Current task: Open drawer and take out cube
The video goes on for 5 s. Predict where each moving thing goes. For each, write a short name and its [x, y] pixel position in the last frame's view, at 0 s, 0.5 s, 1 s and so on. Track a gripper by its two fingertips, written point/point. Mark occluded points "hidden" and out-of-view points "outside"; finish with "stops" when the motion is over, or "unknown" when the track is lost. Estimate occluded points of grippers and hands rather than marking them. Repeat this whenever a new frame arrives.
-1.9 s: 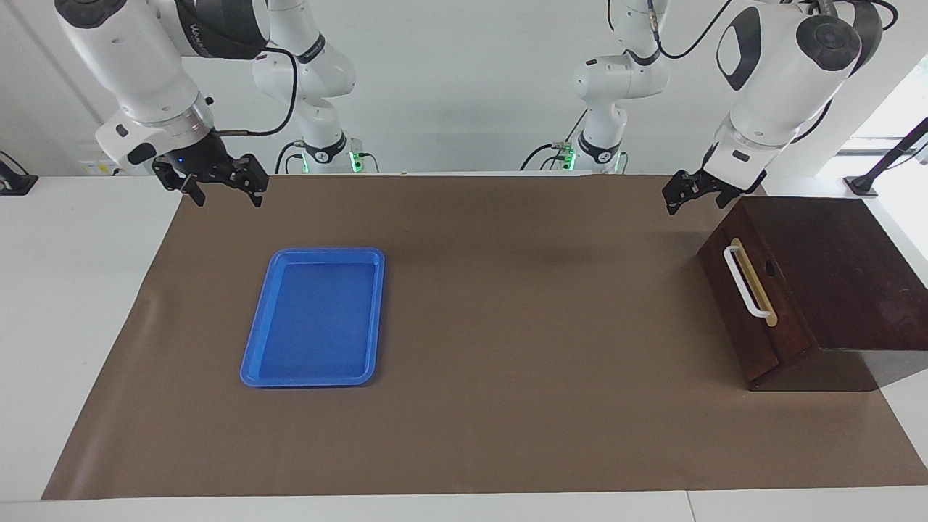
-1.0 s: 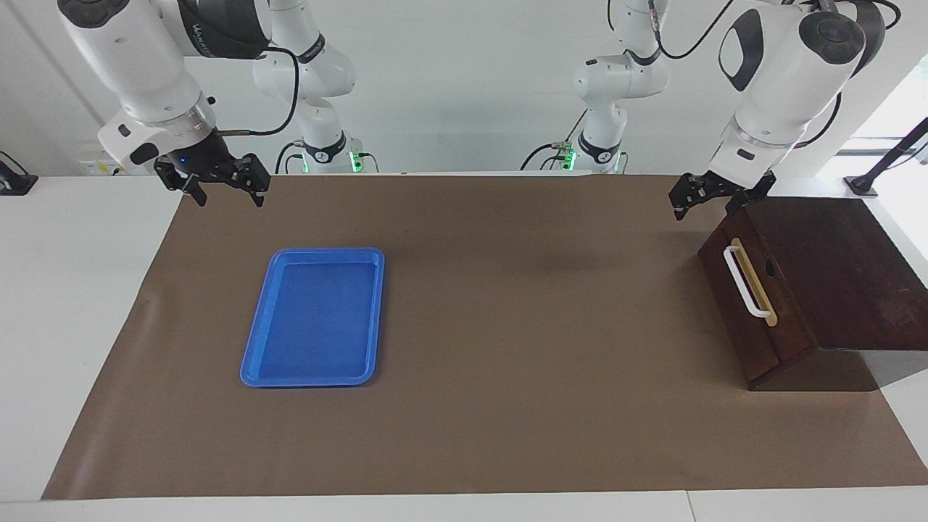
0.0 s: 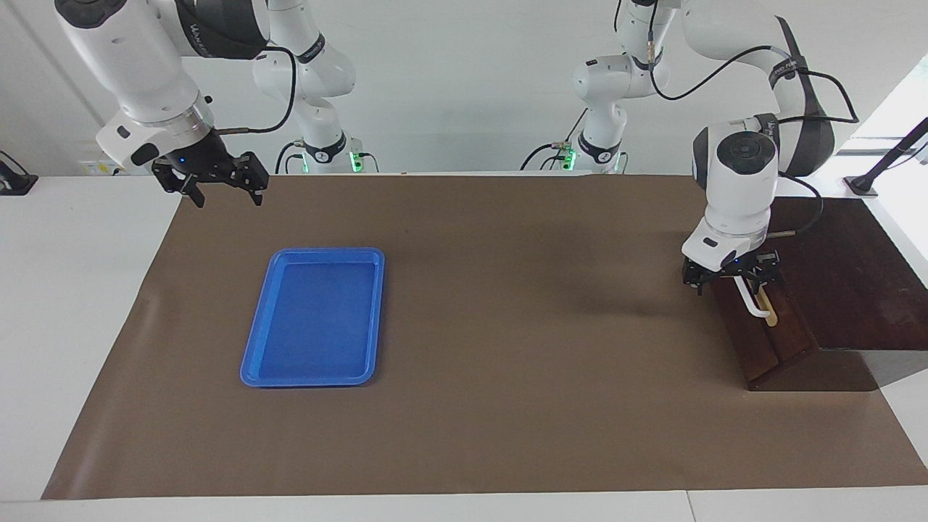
yellow cube: hidden hidden [731, 262] [719, 262] [709, 263] [707, 264] [706, 264] [703, 264] [708, 265] [716, 262] [674, 251]
wooden drawer with white handle: [809, 286] [809, 286] [771, 287] [741, 287] [731, 287] stops
robot's left gripper: [709, 295]/[760, 292] [704, 298]/[753, 296] [681, 303]/[729, 302] [623, 301]/[668, 301] [621, 296]/[668, 294] [687, 279]/[737, 269] [725, 273]/[770, 263] [704, 273]/[738, 264] [700, 273]/[728, 266] [708, 270]/[731, 264] [697, 263]/[715, 248]
robot's right gripper: [203, 203]/[257, 201] [202, 203]/[256, 201] [202, 203]/[256, 201] [205, 204]/[258, 202] [205, 203]/[258, 202] [206, 204]/[259, 202] [206, 204]/[259, 202] [220, 209]/[270, 211] [284, 210]/[324, 223] [340, 219]/[369, 241] [350, 217]/[375, 241]

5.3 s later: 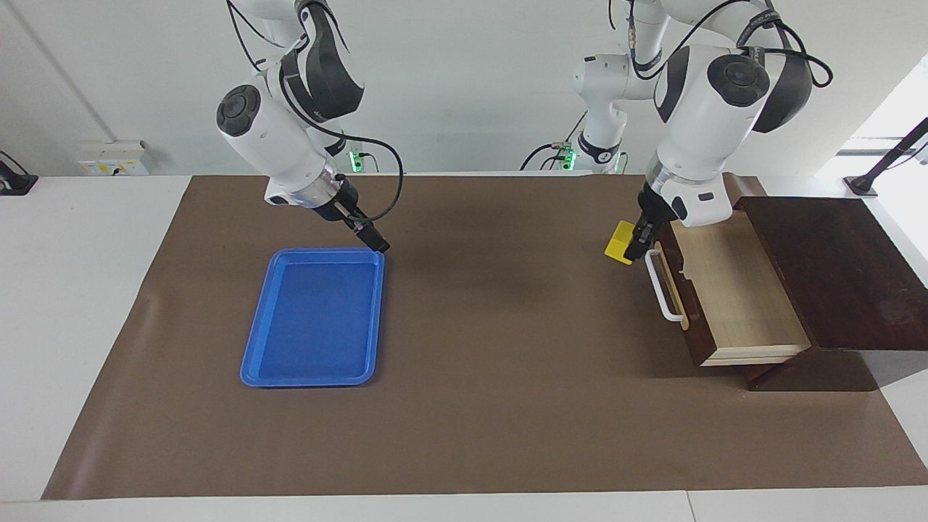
yellow cube: [624, 242] [544, 224] [503, 222] [499, 231] stops
robot's left gripper: [633, 257]/[643, 238] [559, 240]/[550, 218] [510, 227]/[498, 208] [513, 241]/[500, 223] stops
robot's right gripper: [360, 221]/[383, 247] [391, 231]/[408, 260] [418, 229]/[432, 259] [428, 217]/[442, 248] [455, 230]/[468, 263] [480, 234]/[495, 266] [489, 227]/[506, 258] [490, 222]/[507, 253] [489, 224]/[505, 254] [493, 233]/[503, 252] [493, 233]/[503, 252]

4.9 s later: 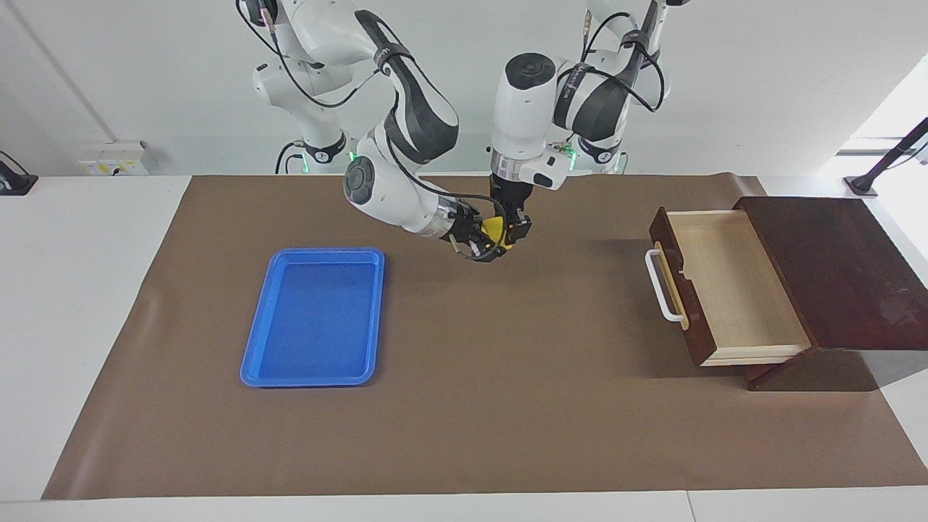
yellow cube: [496, 233] [497, 233] [455, 254] [349, 289] [319, 285] [319, 283] [316, 283] [314, 282] stops
wooden drawer with white handle: [731, 287] [731, 287] [732, 287] [749, 287] [805, 287] stops
robot's left gripper: [509, 244]/[499, 226] [529, 252]/[510, 221] [624, 282]/[604, 247] [700, 297]/[679, 262] [767, 294]/[744, 259] [758, 287]/[742, 251] [679, 224]/[708, 199] [666, 206]/[710, 197] [661, 210]/[705, 203] [663, 204]/[708, 197] [666, 202]/[711, 194]
robot's right gripper: [493, 233]/[503, 252] [493, 232]/[502, 252] [444, 263]/[448, 284] [344, 290]/[343, 312] [323, 285]/[322, 305] [325, 282]/[324, 301] [322, 281]/[322, 300] [319, 279]/[318, 299] [315, 278]/[314, 297] [310, 273]/[309, 302] [307, 272]/[306, 304]

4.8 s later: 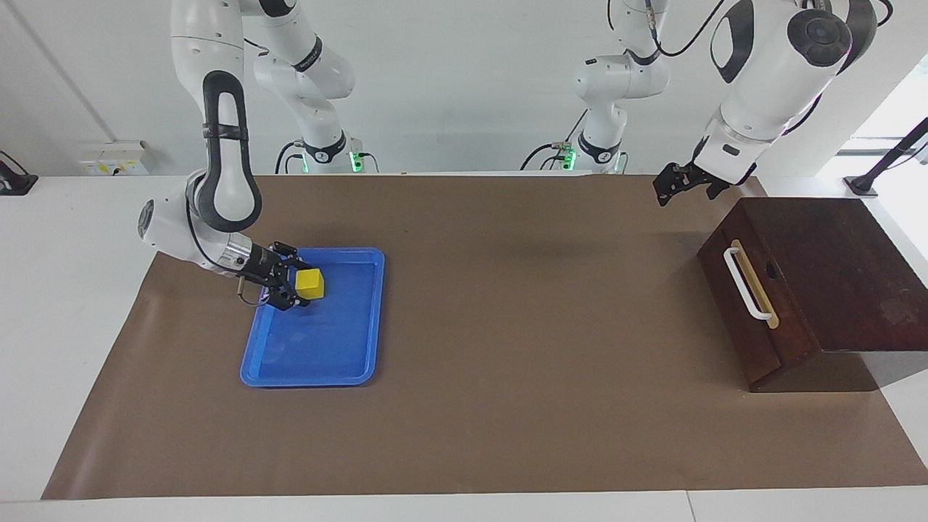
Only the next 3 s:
robot's right gripper: [310, 271]/[308, 303] [292, 267]/[293, 299] [236, 239]/[257, 264] [181, 214]/[228, 217] [168, 194]/[224, 189] [188, 216]/[241, 212] [190, 212]/[243, 207]

